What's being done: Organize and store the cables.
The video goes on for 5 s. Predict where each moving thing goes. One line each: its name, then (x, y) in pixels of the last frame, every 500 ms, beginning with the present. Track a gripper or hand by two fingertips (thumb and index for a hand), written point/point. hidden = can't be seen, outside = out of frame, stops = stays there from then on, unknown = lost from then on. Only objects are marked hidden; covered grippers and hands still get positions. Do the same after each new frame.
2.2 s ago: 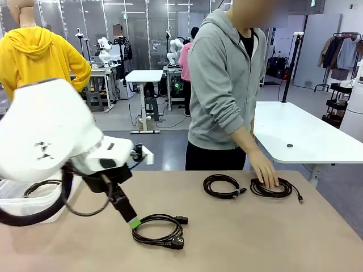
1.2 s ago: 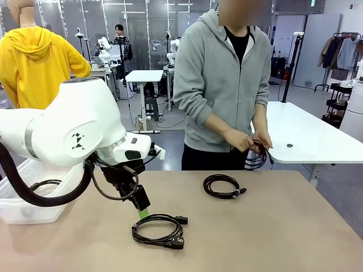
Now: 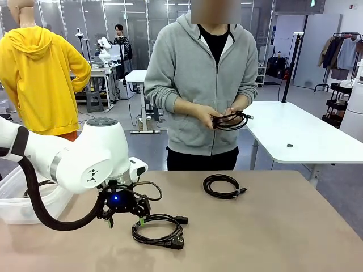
black power cord with plug: (159, 231) (159, 231) (159, 231) (158, 230) (158, 225) (159, 204) (159, 191) (151, 182) (137, 165) (79, 135) (50, 137)
coiled black USB cable: (231, 121) (228, 116) (225, 115) (221, 113) (219, 111) (219, 111) (222, 112) stops
hand on the left: (222, 116)/(216, 127) (221, 112)/(216, 123) (218, 112)/(216, 123) (215, 111)/(217, 122) (214, 110)/(217, 120) (215, 109)/(221, 118) (218, 109)/(221, 117) (219, 109)/(219, 117) (218, 109)/(217, 117) (215, 114)/(212, 120) (219, 114)/(216, 120)
hand on the right: (229, 110)/(230, 120) (230, 108)/(233, 118) (228, 109)/(232, 120) (225, 110)/(225, 118) (224, 111)/(221, 116) (227, 110)/(222, 115) (228, 109)/(225, 114) (228, 107)/(225, 113) (226, 108)/(223, 113) (230, 103)/(227, 117) (231, 105)/(228, 117)
robot's left gripper: (142, 223)/(114, 224) (143, 226)/(116, 227) (139, 230)/(122, 230) (139, 229)/(128, 228) (136, 228)/(132, 228) (141, 197)/(136, 197) (140, 185)/(135, 185) (139, 185)/(135, 185) (120, 159)/(116, 158) (63, 129)/(59, 130) (15, 125)/(10, 125)

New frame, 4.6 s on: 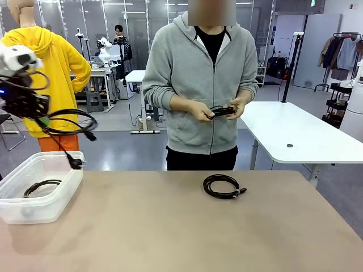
black power cord with plug: (67, 129) (46, 139) (31, 152) (39, 173) (36, 180) (34, 185) (33, 189) stops
coiled black USB cable: (221, 112) (225, 112) (230, 113) (238, 115) (251, 114) (259, 114) (267, 111) (275, 107) (277, 107) (268, 110) (251, 110)
small grey cable tie: (290, 146) (290, 146) (290, 146) (290, 146) (290, 146) (290, 146) (288, 145) (282, 142) (275, 137) hidden hidden
hand on the left: (214, 114)/(210, 121) (221, 114)/(217, 120) (228, 113)/(225, 119) (235, 114)/(236, 121) (251, 112)/(253, 122) (263, 116)/(267, 125) (278, 128)/(282, 134) (283, 141)/(286, 142) (270, 125)/(274, 130) (255, 104)/(259, 114) (244, 104)/(243, 109)
hand on the right: (230, 102)/(227, 118) (231, 105)/(228, 117) (233, 109)/(231, 116) (239, 111)/(239, 118) (251, 110)/(251, 118) (257, 108)/(261, 114) (265, 105)/(270, 110) (272, 102)/(278, 106) (272, 103)/(280, 107) (263, 106)/(269, 114) (253, 107)/(247, 115)
robot's left gripper: (50, 125)/(46, 125) (9, 127)/(4, 128) (9, 147)/(4, 147) (18, 171)/(14, 172) (21, 178)/(9, 178) (34, 171)/(9, 173) (34, 169)/(5, 171) stops

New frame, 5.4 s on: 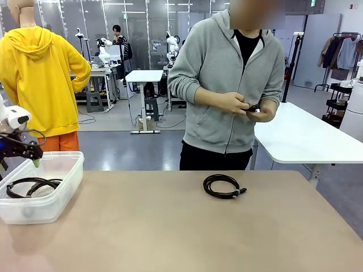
coiled black USB cable: (250, 108) (233, 109) (223, 108) (218, 107) (213, 107) (216, 106) (218, 104) (216, 103) (213, 105) stops
hand on the left: (248, 104)/(248, 108) (230, 105)/(230, 115) (218, 106)/(217, 116) (212, 107)/(211, 115) (207, 105)/(208, 116) (212, 103)/(213, 112) (216, 99)/(218, 106) (216, 92)/(218, 99) (214, 95)/(216, 101) (216, 97)/(218, 103) (216, 97)/(218, 102)
hand on the right: (261, 109)/(247, 113) (240, 108)/(238, 115) (227, 106)/(229, 113) (221, 104)/(221, 112) (215, 103)/(209, 112) (220, 102)/(217, 108) (224, 99)/(223, 104) (219, 94)/(221, 100) (216, 96)/(218, 101) (218, 100)/(219, 105) (218, 101)/(219, 106)
robot's left gripper: (37, 165)/(8, 168) (33, 141)/(8, 146) outside outside stops
robot's right gripper: outside outside outside outside outside (332, 168)/(322, 177) (277, 166)/(265, 175) (269, 172)/(257, 180) (270, 171)/(258, 179) (264, 174)/(250, 181) (254, 174)/(239, 181)

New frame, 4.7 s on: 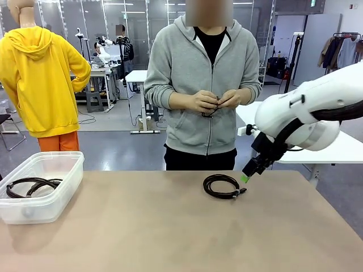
small grey cable tie: (218, 100) (217, 98) (215, 95) (214, 91) (216, 88) (218, 86) (219, 85) (219, 90) (220, 96) (219, 102) (220, 103)
hand on the left: (217, 99)/(218, 104) (216, 95)/(216, 101) (214, 92)/(214, 99) (213, 89)/(214, 94) (214, 86)/(216, 91) (216, 84)/(218, 88) (216, 81)/(219, 86) (218, 87)/(220, 91) (219, 94)/(220, 99) (219, 100)/(219, 106) (220, 101)/(221, 108)
hand on the right: (218, 101)/(219, 106) (217, 101)/(218, 105) (216, 97)/(217, 102) (215, 93)/(214, 98) (216, 89)/(216, 94) (218, 85)/(218, 90) (219, 82)/(220, 87) (220, 87)/(221, 91) (220, 94)/(221, 98) (220, 100)/(220, 105) (222, 101)/(222, 106)
robot's right gripper: (258, 174)/(244, 181) (253, 175)/(238, 182) (253, 177)/(238, 184) (252, 179)/(237, 186) (257, 183)/(239, 187) (258, 183)/(238, 186) (259, 190)/(237, 190) (254, 194)/(231, 190) (253, 193)/(230, 188) (251, 196)/(231, 191) (247, 197)/(233, 194)

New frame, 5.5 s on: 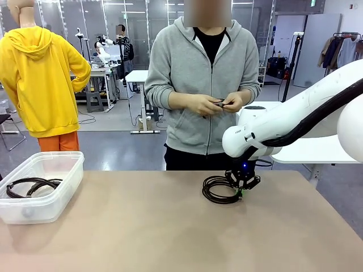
coiled black cable: (222, 190) (224, 187) (227, 189) (200, 197) (173, 205) (145, 212) (144, 216) stops
coiled black USB cable: (218, 105) (220, 113) (226, 116) (233, 134) (240, 153) (247, 172) (261, 214) (261, 228) stops
small grey cable tie: (221, 105) (221, 112) (229, 116) (229, 134) (229, 153) (229, 172) (241, 219) (240, 228) stops
hand on the left: (221, 101)/(222, 109) (216, 109)/(214, 117) (221, 112)/(219, 120) (204, 124)/(202, 132) (188, 137)/(185, 145) (172, 150)/(167, 158) (161, 150)/(158, 156) (147, 161)/(145, 166) (170, 169)/(167, 175) (176, 168)/(172, 174) (170, 162)/(167, 168)
hand on the right: (223, 102)/(224, 107) (225, 110)/(224, 116) (229, 110)/(230, 118) (239, 131)/(242, 137) (248, 151)/(254, 155) (258, 171)/(267, 174) (275, 207)/(286, 214) (274, 184)/(285, 192) (240, 152)/(245, 159) (227, 143)/(229, 149) (228, 149)/(231, 155)
robot's right gripper: (241, 196)/(237, 195) (242, 190)/(239, 190) (247, 189)/(243, 189) (219, 196)/(215, 195) (177, 199)/(174, 198) (168, 213)/(160, 212) (169, 209)/(157, 207) (193, 198)/(170, 197) (238, 183)/(217, 182) (296, 178)/(284, 188) (323, 186)/(324, 203)

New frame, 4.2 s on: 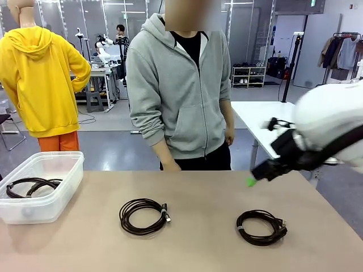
hand on the left: (180, 172)/(175, 178) (173, 166)/(170, 172) (167, 159)/(164, 165) (163, 156)/(161, 161) outside outside outside outside outside outside outside
hand on the right: (227, 140)/(229, 145) (228, 146)/(230, 151) (228, 151)/(231, 158) (217, 157)/(220, 164) (189, 164)/(191, 169) (204, 162)/(205, 167) (206, 164)/(208, 168) (205, 165)/(206, 169) stops
robot's left gripper: outside outside outside (43, 174)/(32, 161) (137, 196)/(123, 180) (160, 203)/(146, 188) (161, 205)/(147, 189) (168, 202)/(145, 195) (175, 200)/(150, 202) (177, 205)/(151, 206) (173, 213)/(149, 215)
robot's right gripper: (264, 180)/(245, 183) (315, 181)/(310, 194) (320, 184)/(319, 200) stops

